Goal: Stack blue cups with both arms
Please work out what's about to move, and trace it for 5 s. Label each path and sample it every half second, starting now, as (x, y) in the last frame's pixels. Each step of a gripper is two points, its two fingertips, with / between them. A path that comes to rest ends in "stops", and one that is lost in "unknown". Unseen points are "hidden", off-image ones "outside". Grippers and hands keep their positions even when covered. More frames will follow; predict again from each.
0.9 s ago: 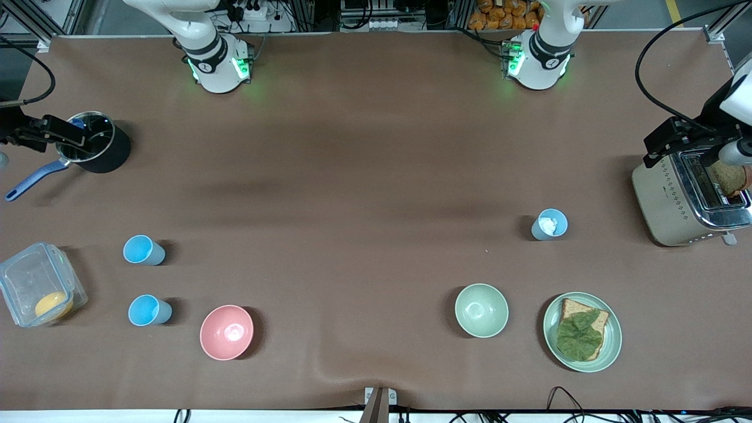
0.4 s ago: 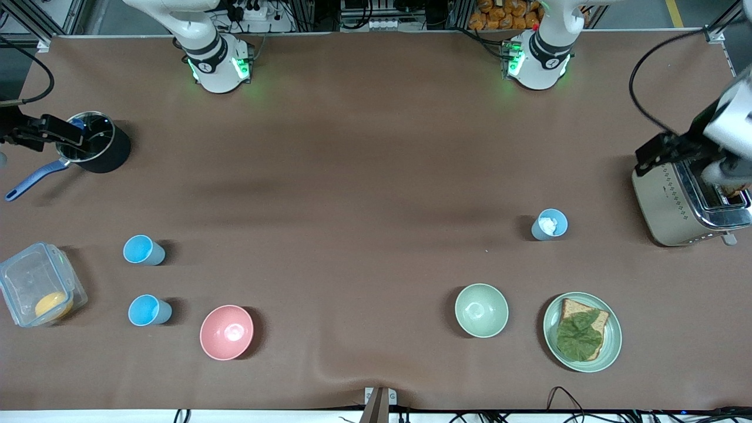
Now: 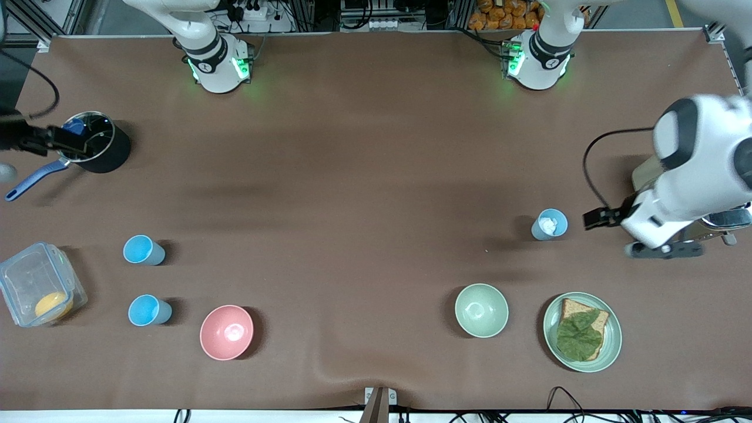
bright blue cup: (145, 250) (145, 250) (145, 250) (145, 250) (145, 250) (139, 238) (125, 214) (127, 206) (136, 206) (215, 199) (307, 186)
pale blue cup with white contents: (549, 224) (549, 224) (549, 224) (538, 222) (467, 206) hidden hidden hidden (371, 181) stops
robot's left gripper: (587, 227)/(626, 226) (563, 224)/(597, 224) (554, 228)/(579, 228) (556, 230)/(560, 230) (498, 220)/(499, 220) (396, 181)/(397, 181) (373, 182)/(377, 182) (376, 192)/(404, 185) (434, 198)/(474, 185) (539, 205)/(585, 198) (596, 185)/(645, 183)
robot's right gripper: (50, 153)/(92, 154) (92, 217)/(127, 214) (102, 243)/(133, 237) (106, 254)/(138, 248) (128, 255)/(143, 251) (135, 248)/(136, 247) (110, 224)/(111, 223) (105, 211)/(106, 210) (118, 219)/(119, 218) (201, 209)/(202, 208) (295, 190)/(296, 190)

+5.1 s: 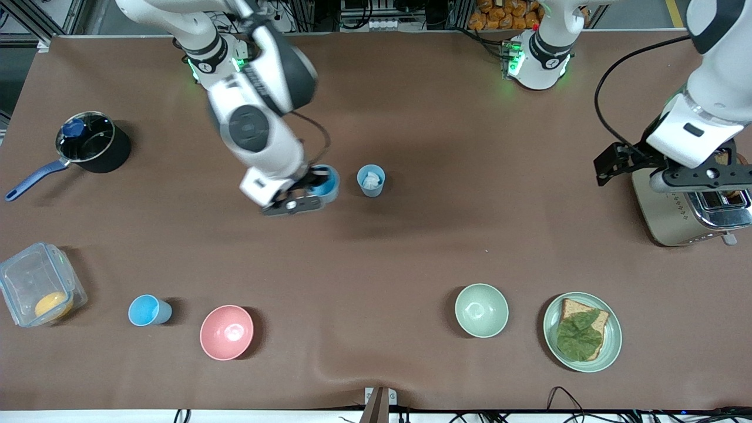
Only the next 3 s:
bright blue cup: (322, 183) (369, 178) stops
robot's left gripper: (600, 183)/(650, 181) (617, 170)/(667, 169) (619, 166)/(670, 164) (625, 166)/(675, 163) (623, 164)/(673, 162) (627, 161)/(678, 159) (628, 156)/(679, 154)
robot's right gripper: (309, 187)/(311, 187) (352, 180)/(354, 180) (357, 174)/(358, 174) (358, 170)/(359, 171) (355, 167)/(369, 169) (285, 189)/(320, 193) (125, 208)/(164, 207)

